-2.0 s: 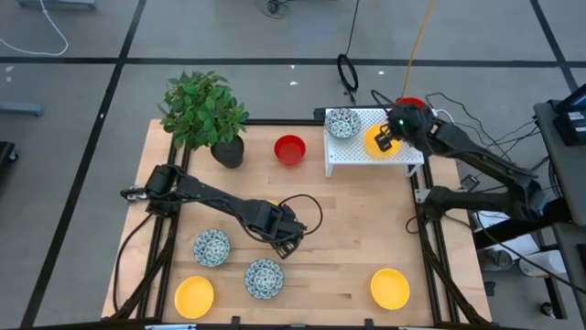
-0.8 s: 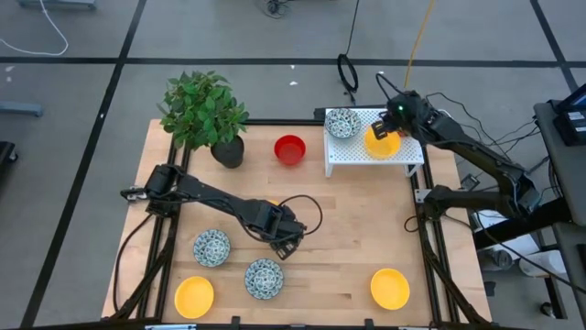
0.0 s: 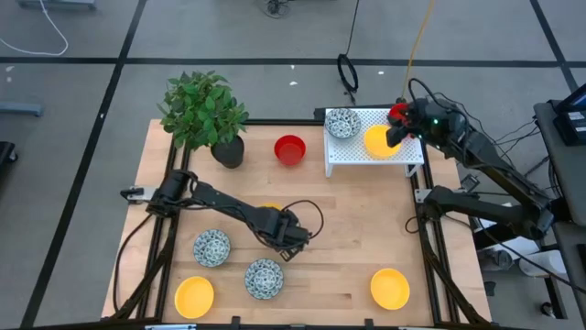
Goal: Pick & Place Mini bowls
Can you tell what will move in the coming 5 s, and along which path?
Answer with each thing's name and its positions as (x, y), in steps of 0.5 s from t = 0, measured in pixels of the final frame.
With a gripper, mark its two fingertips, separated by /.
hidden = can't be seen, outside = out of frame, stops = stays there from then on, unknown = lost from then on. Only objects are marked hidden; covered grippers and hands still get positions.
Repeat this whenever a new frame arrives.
yellow bowl: (271, 219) (289, 216) (309, 200) (311, 201) (320, 208) (326, 212) (326, 212) (327, 212) (329, 210) (342, 184) (362, 145)
robot's left gripper: (274, 235)/(279, 240) (307, 235)/(307, 235) (321, 213)/(321, 214) (321, 216)/(322, 217) (326, 214)/(332, 221) (303, 185)/(309, 192) (294, 171)/(299, 177) (307, 160)/(311, 166) (314, 144)/(316, 151) (314, 150)/(316, 158) (310, 155)/(312, 163)
robot's right gripper: (387, 116)/(396, 111) (377, 125)/(381, 122) (361, 139)/(364, 136) (356, 145)/(359, 140) (354, 157)/(358, 147) (344, 201)/(343, 190) (343, 233)/(337, 224) (337, 236)/(332, 227) (333, 228)/(333, 227) (331, 208)/(331, 208) (347, 157)/(347, 157)

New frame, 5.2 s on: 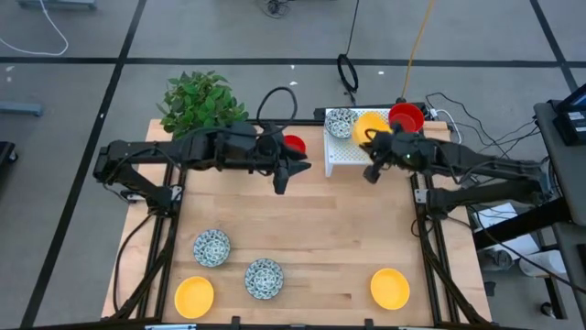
yellow bowl: (370, 129) (380, 134) (381, 135) stops
red bowl: (289, 149) (289, 149) (289, 149) (289, 149) (289, 149) (289, 149) (289, 149) (291, 154) (299, 182) (304, 212) (306, 214)
robot's left gripper: (308, 156)/(310, 164) (303, 156)/(306, 164) (298, 160)/(302, 168) (294, 158)/(298, 165) (292, 161)/(296, 170) (290, 163)/(295, 170) (293, 158)/(298, 164) (297, 165)/(298, 167) (306, 199)/(307, 200) (310, 228)/(311, 230) (318, 230)/(322, 236)
robot's right gripper: (359, 146)/(359, 146) (371, 146)/(371, 146) (368, 146)/(368, 146) (367, 147)/(370, 144) (366, 143)/(372, 137) (368, 143)/(373, 137) (368, 143)/(373, 137) (368, 143)/(373, 137) (368, 143)/(373, 137) (365, 147)/(370, 140) (361, 155)/(365, 147)

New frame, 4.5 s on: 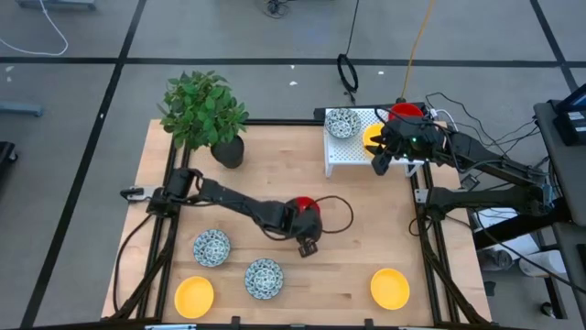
red bowl: (304, 212) (306, 214) (307, 216) (308, 216) (308, 216) (311, 215) (315, 208) (327, 180) (356, 133) (386, 108) (407, 115)
robot's left gripper: (310, 228)/(311, 230) (318, 230)/(322, 236) (300, 197)/(306, 207) (287, 179)/(295, 187) (286, 184)/(294, 191) (286, 184)/(295, 191) (286, 184)/(294, 191) (286, 182)/(294, 190) (285, 170)/(294, 178) stops
robot's right gripper: (365, 147)/(370, 140) (361, 155)/(365, 147) (344, 196)/(344, 186) (333, 224)/(330, 214) (324, 237)/(319, 227) (321, 234)/(318, 226) (320, 229)/(320, 229) (322, 201)/(322, 201) (348, 147)/(348, 147) (384, 117)/(384, 117) (396, 115)/(396, 115)

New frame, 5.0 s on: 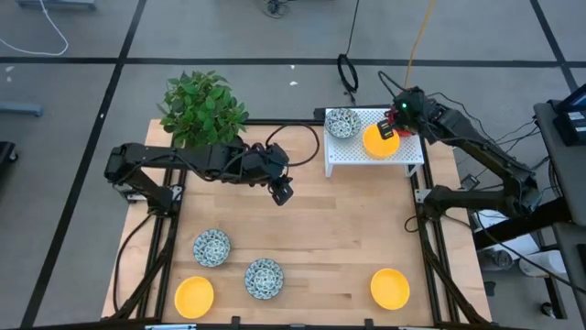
blue and white patterned bowl: (211, 247) (211, 247) (211, 247) (211, 247) (211, 247) (218, 240) (228, 228) (238, 215) (278, 195) hidden hidden
robot's left gripper: (285, 167)/(293, 178) (285, 167)/(292, 177) (286, 175)/(293, 185) (258, 228)/(266, 237) (225, 251)/(238, 253) (222, 254)/(234, 254) (227, 249)/(229, 249) (273, 227)/(273, 227) (306, 199)/(306, 199) (313, 201)/(314, 202) (301, 205)/(301, 206)
robot's right gripper: (396, 115)/(396, 115) (394, 117)/(395, 116) (390, 112)/(398, 108) (393, 109)/(402, 104) (376, 114)/(384, 107) (376, 114)/(384, 107) (374, 117)/(380, 110) stops

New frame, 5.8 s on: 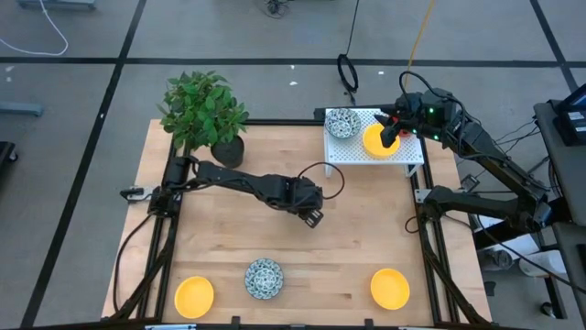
blue and white patterned bowl: hidden hidden (297, 198) (297, 198) (296, 198) (295, 198) (297, 194) (298, 191) (311, 170) (342, 125) (348, 115)
robot's left gripper: (303, 204)/(309, 209) (302, 202)/(307, 207) (295, 184)/(299, 189) (286, 188)/(289, 192) (265, 183)/(268, 188) (262, 184)/(265, 188) (262, 183)/(265, 187) (262, 183)/(265, 187) (262, 183)/(265, 187) (267, 181)/(270, 185) (271, 180)/(274, 184)
robot's right gripper: (374, 115)/(379, 110) (357, 134)/(359, 128) (331, 164)/(333, 157) (319, 192)/(320, 184) (310, 208)/(309, 201) (301, 216)/(300, 208) (300, 214)/(299, 208) (300, 211)/(300, 210) (303, 196)/(303, 196) (330, 142)/(330, 142) (336, 128)/(336, 128)

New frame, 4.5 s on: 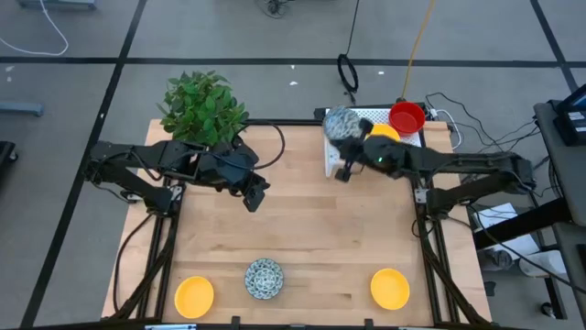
yellow bowl: (194, 297) (194, 297) (194, 297) (194, 297) (194, 297) (194, 297) (194, 297) (194, 297) (194, 297) (194, 296) (200, 285)
robot's left gripper: (267, 181)/(270, 185) (271, 180)/(274, 184) (271, 177)/(273, 181) (271, 177)/(273, 181) (271, 177)/(274, 181) (258, 213)/(264, 221) (237, 273)/(248, 280) (224, 301)/(238, 306) (202, 303)/(219, 304) (205, 302)/(218, 303) (209, 294)/(210, 294)
robot's right gripper: (330, 142)/(330, 142) (336, 128)/(336, 128) (335, 127)/(335, 127) (335, 126)/(337, 124) (330, 131)/(332, 128) (332, 128)/(338, 120) (342, 123)/(348, 114) (339, 129)/(344, 120) stops

